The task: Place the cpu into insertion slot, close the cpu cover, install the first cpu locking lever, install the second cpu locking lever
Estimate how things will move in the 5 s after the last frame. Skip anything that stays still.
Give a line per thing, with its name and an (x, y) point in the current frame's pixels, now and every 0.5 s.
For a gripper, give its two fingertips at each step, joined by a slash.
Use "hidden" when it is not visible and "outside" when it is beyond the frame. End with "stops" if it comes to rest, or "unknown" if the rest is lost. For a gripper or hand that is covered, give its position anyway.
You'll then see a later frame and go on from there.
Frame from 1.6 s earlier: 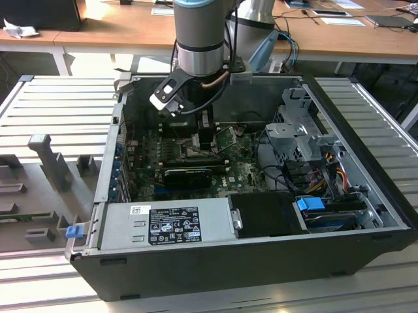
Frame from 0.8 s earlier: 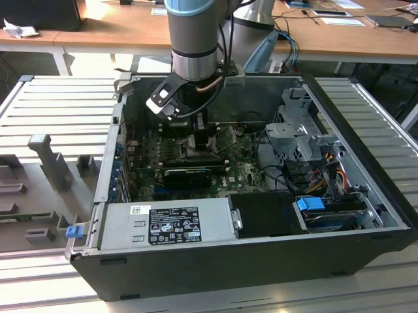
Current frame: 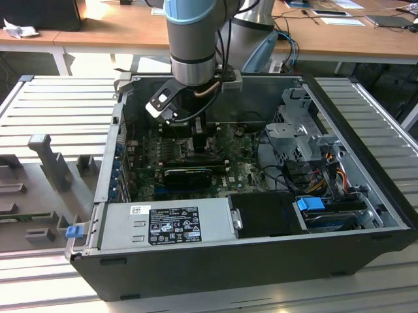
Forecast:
gripper: (199, 153)/(198, 139) (199, 154)/(197, 141) (198, 155)/(197, 142) (198, 156)/(197, 143) (198, 156)/(197, 143) (198, 157)/(197, 143) (198, 155)/(197, 139) (198, 151)/(197, 141) (198, 145)/(198, 145) stops

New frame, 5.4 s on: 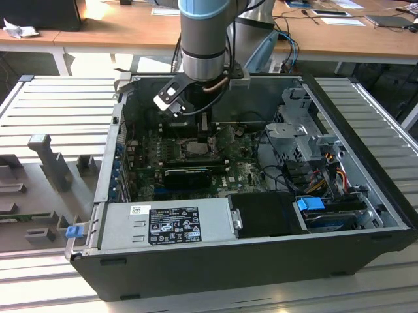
gripper: (203, 143)/(202, 143) (202, 141)/(202, 141) (203, 139)/(203, 139) (203, 139)/(203, 138) (203, 138)/(203, 138) (203, 138)/(203, 138) (203, 137)/(203, 137) (206, 137)/(206, 137) stops

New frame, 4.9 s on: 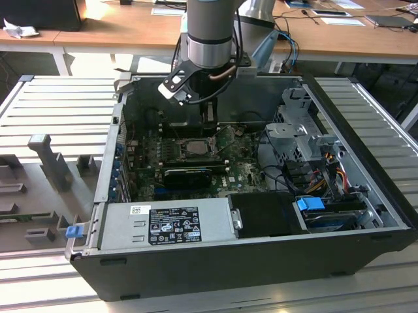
gripper: (207, 135)/(207, 135) (207, 134)/(207, 134) (207, 133)/(207, 133) (207, 132)/(207, 132) (209, 131)/(209, 131) (213, 131)/(213, 131) (215, 129)/(215, 129) (218, 129)/(218, 129) (219, 129)/(219, 129) (222, 129)/(222, 128) (225, 129)/(225, 128)

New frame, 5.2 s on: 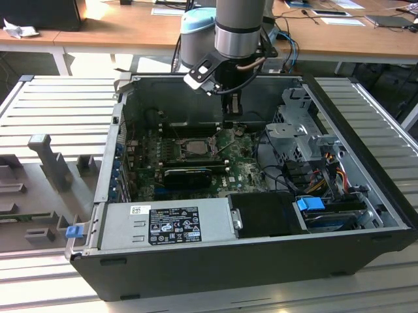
gripper: (226, 129)/(226, 128) (231, 128)/(231, 128) (235, 128)/(235, 128) (240, 128)/(240, 128) (244, 128)/(244, 128) (247, 129)/(247, 128) (246, 132)/(246, 131) (244, 136)/(244, 135) (239, 136)/(239, 136) (235, 136)/(235, 136) (233, 136)/(233, 136)

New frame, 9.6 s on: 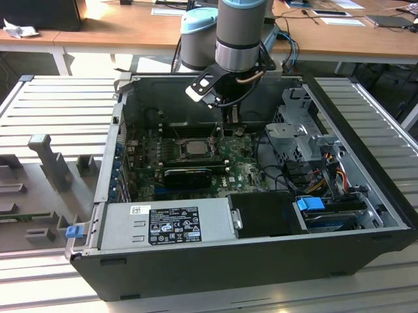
metal CPU cover frame: (217, 136) (216, 136) (215, 136) (213, 137) (205, 142) (197, 147) stops
gripper: (227, 136)/(227, 136) (226, 136)/(226, 136) (225, 136)/(225, 136) (222, 137)/(222, 137) (219, 137)/(219, 137) (215, 138)/(215, 138) (210, 141)/(210, 141) (208, 141)/(208, 141) (206, 141)/(206, 141) (204, 142)/(204, 142) (200, 143)/(200, 142)

